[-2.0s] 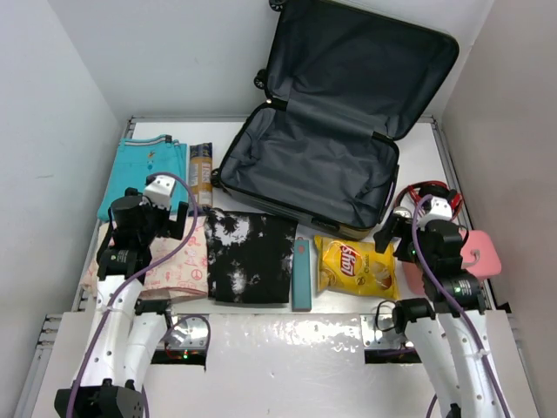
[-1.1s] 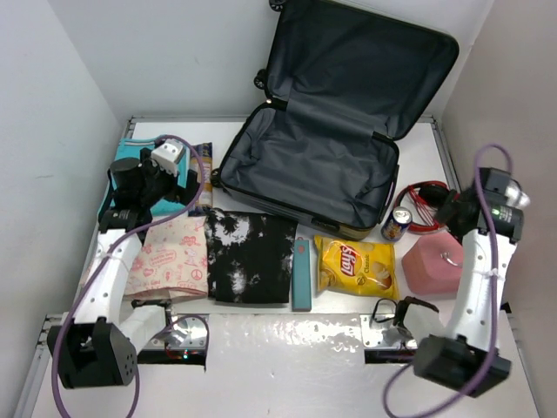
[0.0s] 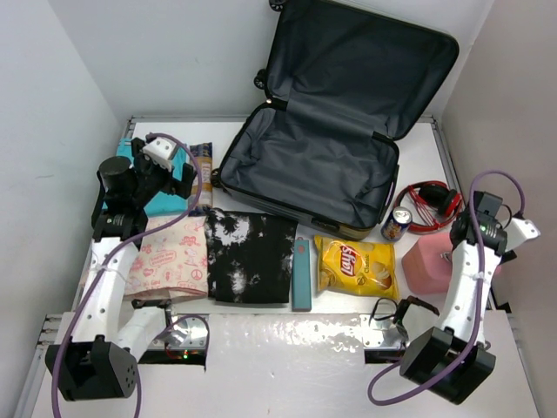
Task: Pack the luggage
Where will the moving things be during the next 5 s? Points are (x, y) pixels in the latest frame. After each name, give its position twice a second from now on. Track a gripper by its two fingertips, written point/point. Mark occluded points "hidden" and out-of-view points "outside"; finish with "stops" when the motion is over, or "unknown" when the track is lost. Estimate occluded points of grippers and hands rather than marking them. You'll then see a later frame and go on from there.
pink cosmetic case: (450, 262) (450, 262) (447, 260) (438, 252) (437, 251) (436, 250) (434, 248) (434, 249) (436, 252) (437, 255) (438, 257)
robot's right gripper: (470, 256)/(480, 271) (467, 258)/(471, 266) (469, 261)/(470, 263) (463, 246)/(464, 247) (463, 241)/(464, 242) (458, 237)/(459, 238) (452, 232)/(454, 234) (445, 225)/(451, 232) (442, 219)/(454, 231) (447, 216)/(473, 245) (440, 240)/(456, 263)

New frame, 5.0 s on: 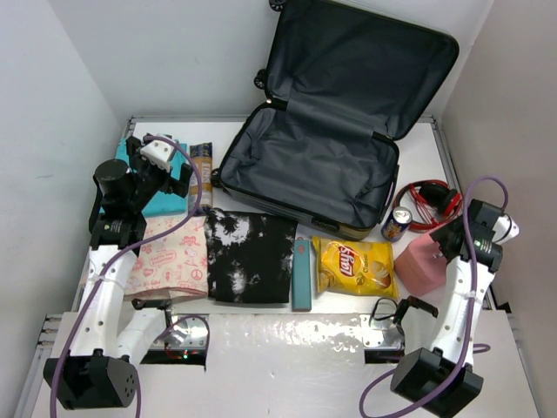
pink cosmetic case: (438, 257) (444, 256) (460, 178) (346, 141) (339, 147) (344, 158) (331, 157) (342, 165) stops
robot's left gripper: (160, 148)/(193, 167) (158, 149)/(192, 167) (159, 151)/(193, 166) (156, 158)/(191, 169) (151, 160)/(186, 170) (152, 161)/(187, 170) stops
robot's right gripper: (440, 241)/(456, 263) (458, 247)/(460, 249) (467, 168)/(470, 170) (344, 119)/(347, 120) (353, 134)/(355, 135) (345, 138)/(347, 139) (345, 146)/(347, 148) (369, 180)/(372, 182) (361, 176)/(383, 182) (355, 165)/(383, 181) (354, 164)/(379, 181)

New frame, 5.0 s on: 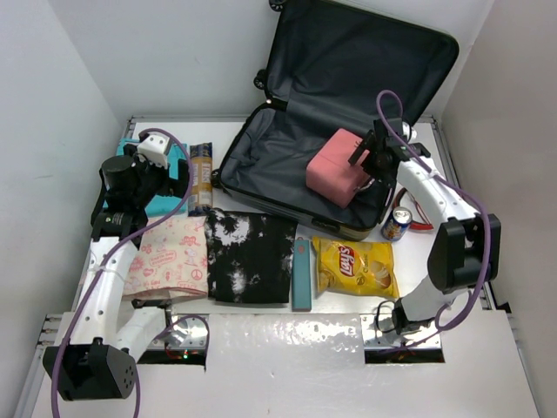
pink cosmetic case: (339, 168) (337, 165) (338, 169) (338, 167) (340, 162) (337, 158) (340, 165) (340, 165) (338, 164) (331, 159) (328, 161)
robot's right gripper: (354, 164)/(378, 180) (351, 158)/(377, 175) (351, 168)/(373, 186) (352, 165)/(364, 175) (359, 158)/(366, 163) (353, 148)/(363, 152) (344, 158)/(369, 165) (353, 159)/(380, 172) (347, 162)/(367, 176) (341, 158)/(351, 167) (337, 162)/(358, 173)

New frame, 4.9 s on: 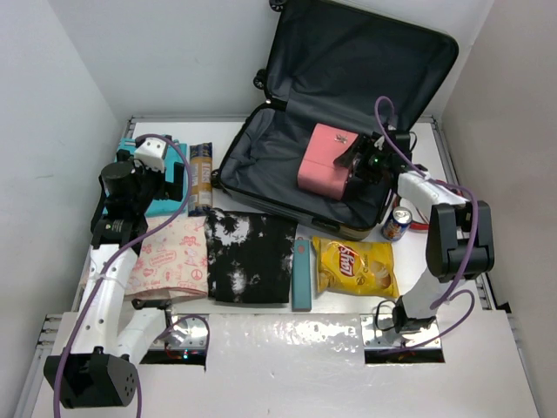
blue soda can: (397, 224) (397, 224) (397, 224) (397, 224) (399, 222) (406, 217) (392, 188) (366, 187) (355, 189) (352, 185) (352, 185)
robot's right gripper: (336, 161)/(355, 173) (345, 158)/(370, 168) (382, 192)/(415, 201) (386, 224)/(414, 230) (389, 216)/(411, 218) (395, 219)/(418, 220) (402, 173)/(427, 173) (353, 185)/(373, 186) (355, 171)/(376, 175) (369, 144)/(392, 148) (409, 210)/(426, 214)

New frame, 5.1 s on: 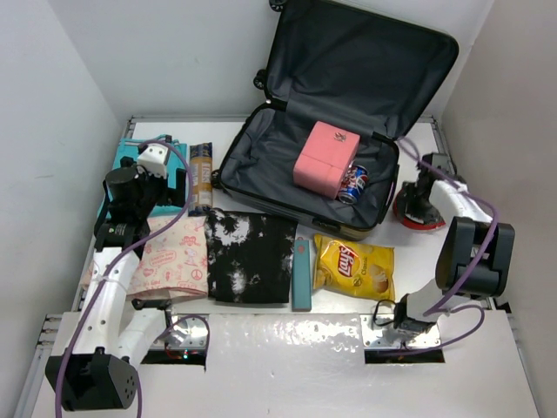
red and black headphones: (426, 206) (426, 206) (427, 205) (431, 204) (446, 191) (446, 142) (307, 114) (277, 143) (280, 148) stops
robot's right gripper: (403, 219)/(424, 222) (401, 221)/(421, 213) (399, 219)/(408, 214) (400, 216)/(401, 215) (414, 202)/(415, 202) (415, 161)/(416, 160) (272, 125)/(272, 123) (260, 171)/(260, 170) (268, 170)/(272, 162) (256, 154)/(270, 131) (304, 227)/(313, 215)

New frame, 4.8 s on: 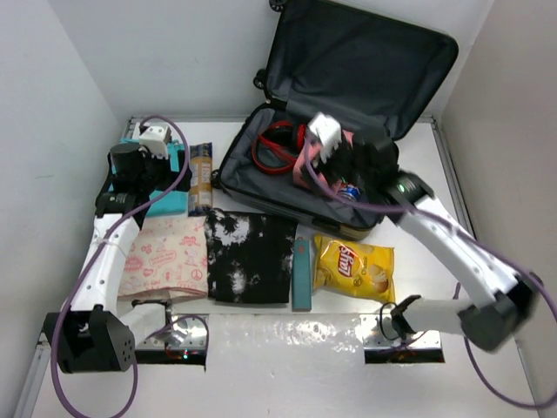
slim teal box: (301, 275) (301, 275) (301, 275) (302, 274) (297, 247) (286, 183) (265, 174) (269, 188) (278, 194) stops
yellow Lay's chip bag: (353, 268) (354, 268) (356, 269) (359, 269) (362, 270) (366, 271) stops
robot's left gripper: (159, 168)/(191, 172) (157, 176)/(189, 179) (157, 180)/(190, 183) (156, 184)/(189, 187) (153, 184)/(187, 187) (154, 186)/(187, 188) (149, 188)/(183, 190) (149, 192)/(183, 193) (172, 158)/(200, 157) (182, 177)/(205, 175) (192, 150)/(215, 148)
robot's right gripper: (299, 174)/(317, 151) (295, 273)/(308, 262) (294, 272)/(309, 265) (293, 278)/(313, 270) (305, 279)/(320, 272) (281, 202)/(290, 183) (259, 182)/(262, 167) (273, 206)/(277, 187) (257, 174)/(267, 146) (267, 180)/(280, 151) (274, 188)/(289, 159)

